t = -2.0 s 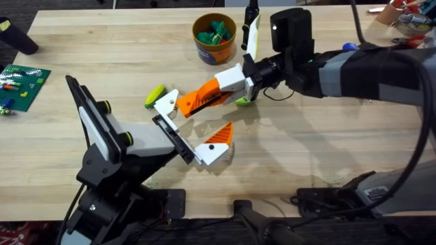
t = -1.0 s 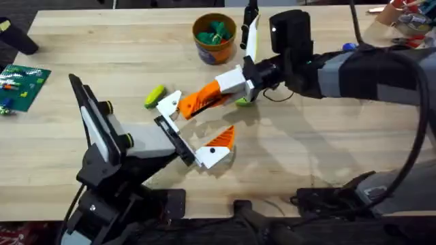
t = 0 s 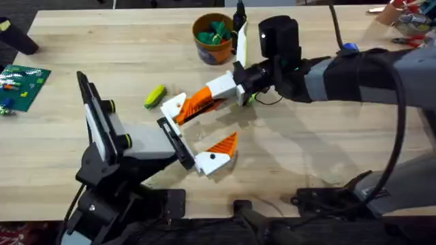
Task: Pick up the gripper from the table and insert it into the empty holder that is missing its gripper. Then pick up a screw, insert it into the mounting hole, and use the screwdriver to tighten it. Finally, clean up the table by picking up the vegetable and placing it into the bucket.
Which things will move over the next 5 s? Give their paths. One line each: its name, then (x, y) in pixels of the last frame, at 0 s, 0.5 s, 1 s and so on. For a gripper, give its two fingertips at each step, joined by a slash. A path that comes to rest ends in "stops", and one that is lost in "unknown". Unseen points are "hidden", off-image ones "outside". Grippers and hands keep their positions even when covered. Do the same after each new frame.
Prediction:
orange gripper finger with black pad: (191, 110) (189, 107) (182, 103) (190, 108) (198, 113) (206, 118) (207, 118) (207, 119) (207, 119) (205, 118) (202, 115)
left gripper: (215, 97)/(237, 132) (210, 97)/(234, 129) (200, 91)/(228, 119) (209, 97)/(234, 132) (218, 103)/(239, 145) (228, 110)/(245, 157) (228, 110)/(245, 158) (229, 111)/(245, 159) (229, 112)/(245, 159) (227, 110)/(245, 157) (223, 107)/(244, 152)
right gripper: (189, 101)/(196, 112) (184, 98)/(191, 108) (174, 95)/(182, 105) (182, 99)/(193, 110) (190, 103)/(204, 116) (198, 106)/(215, 122) (231, 113)/(237, 124) (245, 114)/(244, 122) (230, 105)/(228, 118) (220, 110)/(222, 123) (220, 110)/(221, 124)

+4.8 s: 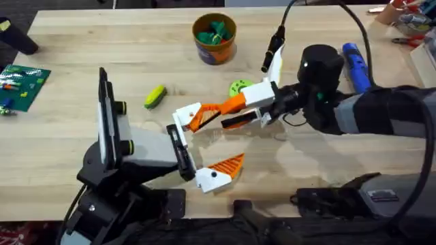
orange gripper finger with black pad: (202, 116) (202, 114) (184, 103) (171, 96) (163, 94) (153, 91) (153, 91) (171, 101) (190, 118) (195, 125) (194, 125)
left gripper: (223, 108)/(244, 153) (223, 106)/(243, 151) (202, 92)/(227, 129) (187, 83)/(217, 114) (178, 80)/(210, 107) (166, 77)/(200, 100) (166, 77)/(200, 100) (189, 90)/(214, 123) (211, 111)/(224, 157) (217, 121)/(225, 168) (216, 121)/(224, 166)
right gripper: (220, 110)/(221, 124) (220, 110)/(221, 124) (220, 110)/(221, 124) (220, 110)/(221, 125) (220, 110)/(221, 125) (220, 111)/(221, 125) (221, 112)/(221, 126) (221, 112)/(221, 126) (204, 113)/(211, 127) (200, 113)/(205, 122) (198, 112)/(203, 120)

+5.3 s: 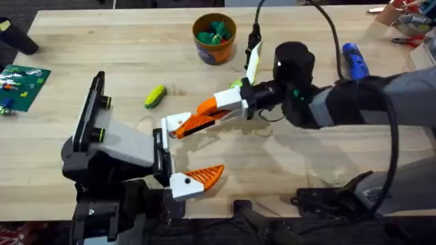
orange gripper finger with black pad: (193, 125) (184, 116) (198, 129) (198, 129) (198, 129) (198, 129) (198, 129) (196, 129) (193, 126) (194, 130) (190, 128)
left gripper: (215, 120)/(224, 164) (205, 109)/(220, 148) (221, 126)/(225, 176) (220, 125)/(225, 176) (220, 125)/(225, 176) (220, 125)/(225, 176) (220, 125)/(225, 175) (219, 125)/(225, 174) (216, 122)/(224, 167) (216, 129)/(225, 172) (213, 128)/(223, 166)
right gripper: (197, 111)/(202, 118) (185, 101)/(189, 111) (178, 114)/(190, 124) (204, 106)/(213, 119) (212, 116)/(218, 129) (208, 125)/(215, 134) (209, 125)/(214, 131) (209, 124)/(213, 130) (205, 120)/(208, 126) (207, 129)/(210, 134) (203, 127)/(206, 133)

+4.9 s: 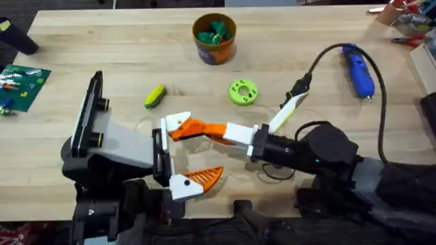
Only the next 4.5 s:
orange gripper finger with black pad: (190, 129) (191, 124) (193, 126) (194, 128) (195, 129) (197, 130) (206, 132) (209, 127) (200, 126) (189, 125)
left gripper: (213, 129)/(223, 166) (213, 121)/(223, 164) (215, 121)/(224, 170) (216, 124)/(224, 173) (217, 126)/(224, 176) (218, 126)/(224, 176) (219, 128)/(224, 179) (219, 127)/(224, 178) (216, 124)/(224, 172) (212, 121)/(223, 165)
right gripper: (203, 129)/(206, 135) (202, 120)/(205, 126) (199, 119)/(203, 126) (197, 122)/(202, 130) (195, 124)/(202, 133) (199, 125)/(205, 133) (212, 129)/(217, 136) (214, 123)/(218, 132) (204, 121)/(209, 130) (191, 119)/(197, 129)

